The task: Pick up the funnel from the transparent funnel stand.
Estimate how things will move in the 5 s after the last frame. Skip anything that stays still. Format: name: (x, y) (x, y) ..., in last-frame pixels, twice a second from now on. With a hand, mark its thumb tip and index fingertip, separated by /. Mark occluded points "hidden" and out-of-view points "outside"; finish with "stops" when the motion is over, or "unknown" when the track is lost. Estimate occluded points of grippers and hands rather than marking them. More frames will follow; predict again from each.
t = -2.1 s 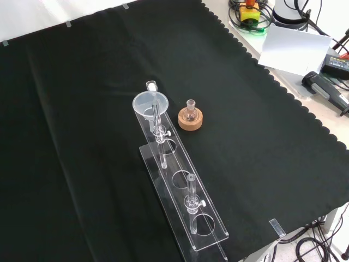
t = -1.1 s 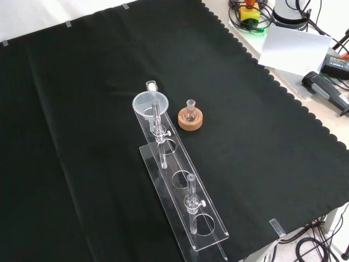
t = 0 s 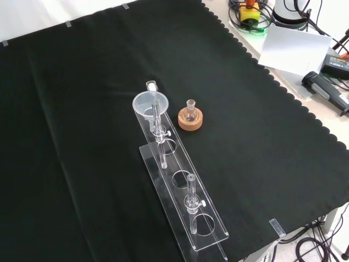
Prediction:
five-fingered robot hand: outside outside outside (186, 34)/(120, 16) (180, 45)/(114, 29) (177, 59)/(110, 46) (178, 70)/(110, 59) (180, 79)/(113, 69) (186, 94)/(121, 87) (191, 106)/(127, 102) (187, 110)/(124, 107)

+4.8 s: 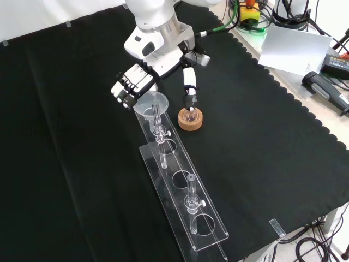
five-fingered robot hand: (191, 110)/(128, 108) (182, 110)/(119, 105) (181, 110)/(119, 105) (181, 110)/(119, 105) (181, 111)/(120, 106) (180, 112)/(120, 107) (178, 112)/(120, 108) (174, 112)/(120, 107) (170, 112)/(119, 106) (168, 113)/(123, 106) (165, 109)/(122, 101)

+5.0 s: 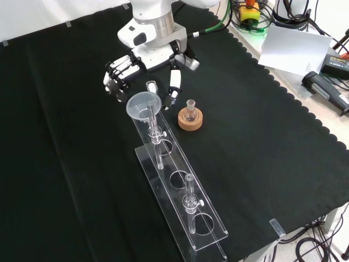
translucent plastic funnel: (144, 108) (144, 108) (144, 108) (145, 108) (145, 107) (147, 106) (150, 105) (152, 100) (154, 94) (156, 89) (163, 75)
glass tube with stopcock: (155, 135) (156, 135) (156, 135) (156, 135) (157, 134) (159, 134) (162, 133) (163, 133) (164, 133) stops
five-fingered robot hand: (165, 109)/(122, 101) (165, 111)/(122, 104) (166, 113)/(122, 108) (166, 115)/(122, 111) (165, 116)/(122, 113) (165, 115)/(125, 113) (166, 114)/(130, 110) (168, 109)/(132, 104) (170, 104)/(134, 97) (172, 99)/(136, 90) (179, 85)/(143, 73)

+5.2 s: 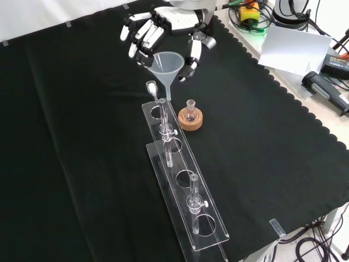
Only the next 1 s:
translucent plastic funnel: (166, 69) (170, 60) (170, 57)
five-fingered robot hand: (182, 80)/(146, 66) (186, 71)/(152, 57) (186, 68)/(153, 54)

